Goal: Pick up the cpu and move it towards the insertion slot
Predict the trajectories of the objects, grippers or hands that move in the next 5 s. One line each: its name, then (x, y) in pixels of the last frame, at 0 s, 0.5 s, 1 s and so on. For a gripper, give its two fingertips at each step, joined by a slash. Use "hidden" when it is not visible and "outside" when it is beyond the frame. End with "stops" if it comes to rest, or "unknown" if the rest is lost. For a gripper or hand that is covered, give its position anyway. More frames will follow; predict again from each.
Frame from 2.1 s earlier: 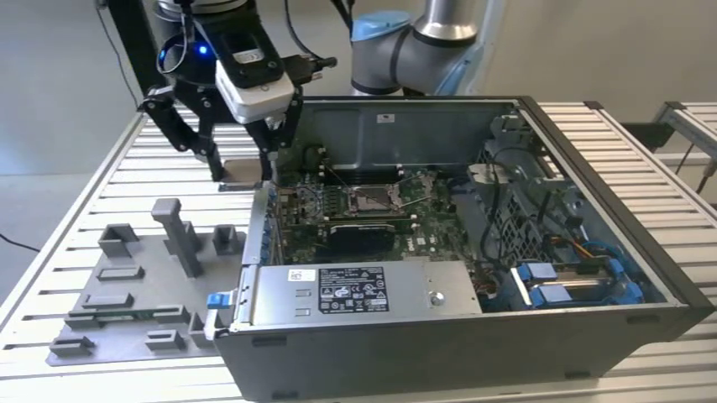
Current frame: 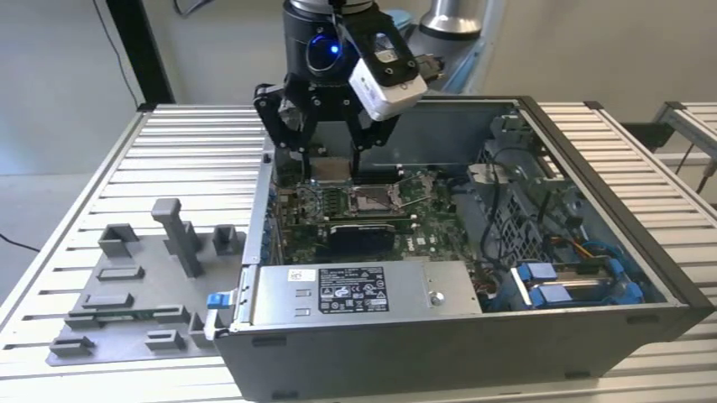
square metallic CPU: (330, 171) (351, 171) (371, 170) (386, 170) (392, 169) (398, 168) (404, 167) (404, 163) (400, 155) (395, 147) (391, 138)
gripper: (331, 176)/(331, 176) (350, 176)/(350, 176) (369, 176)/(369, 176) (388, 175)/(388, 175) (401, 175)/(401, 175) (403, 175)/(403, 175) (403, 175)/(403, 175) (400, 169)/(400, 169) (397, 162)/(397, 162) (393, 152)/(393, 152) (387, 143)/(387, 143)

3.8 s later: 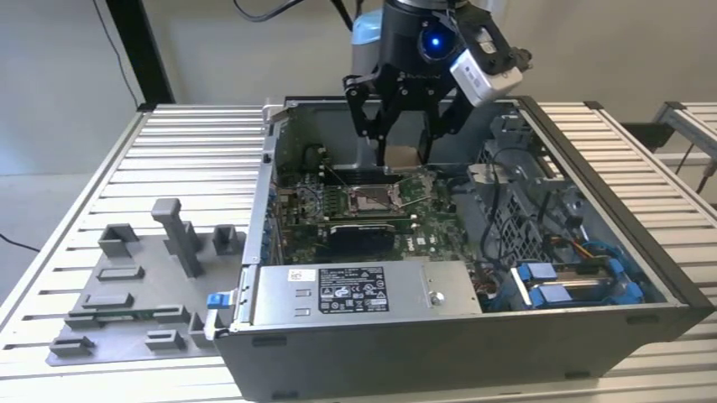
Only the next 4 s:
square metallic CPU: (402, 159) (397, 150) (393, 141) (388, 132) (384, 125) (382, 119) stops
gripper: (398, 165)/(398, 165) (395, 156)/(395, 156) (389, 146)/(389, 146) (385, 137)/(385, 137) (381, 128)/(381, 128) (380, 124)/(380, 124) stops

